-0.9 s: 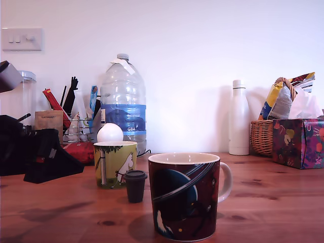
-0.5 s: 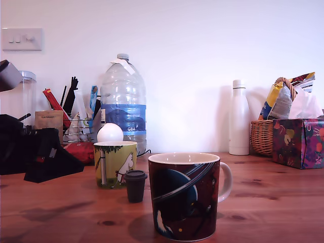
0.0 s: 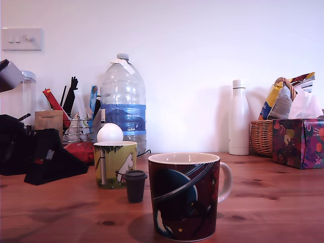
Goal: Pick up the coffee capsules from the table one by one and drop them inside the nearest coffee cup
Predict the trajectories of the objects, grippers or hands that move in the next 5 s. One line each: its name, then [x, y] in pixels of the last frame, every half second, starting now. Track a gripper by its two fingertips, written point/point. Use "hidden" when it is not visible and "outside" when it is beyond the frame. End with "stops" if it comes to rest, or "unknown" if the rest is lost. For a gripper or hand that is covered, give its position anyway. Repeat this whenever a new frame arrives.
small black coffee capsule: [135, 186] [135, 186] [135, 186] [135, 186] [135, 186] [136, 186] [136, 186] [132, 151] [116, 120] [110, 109] [116, 123]
gripper: [66, 166]/[86, 169] [86, 167]/[103, 172] [96, 174]/[112, 179] [121, 178]/[138, 183] [132, 184]/[149, 189] [134, 190]/[146, 194] [136, 189]/[144, 192] [137, 150]/[145, 151] [110, 118]/[117, 118] [111, 111]/[118, 109] [116, 126]/[124, 125]

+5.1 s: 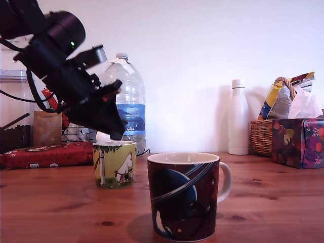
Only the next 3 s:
small black coffee capsule: [118, 129] [115, 135] hidden hidden hidden hidden hidden
gripper: [116, 134]/[124, 132] [114, 139]/[122, 138] [105, 134]/[123, 133] [104, 131]/[122, 129] [95, 69]/[101, 68] [38, 92]/[38, 92] outside

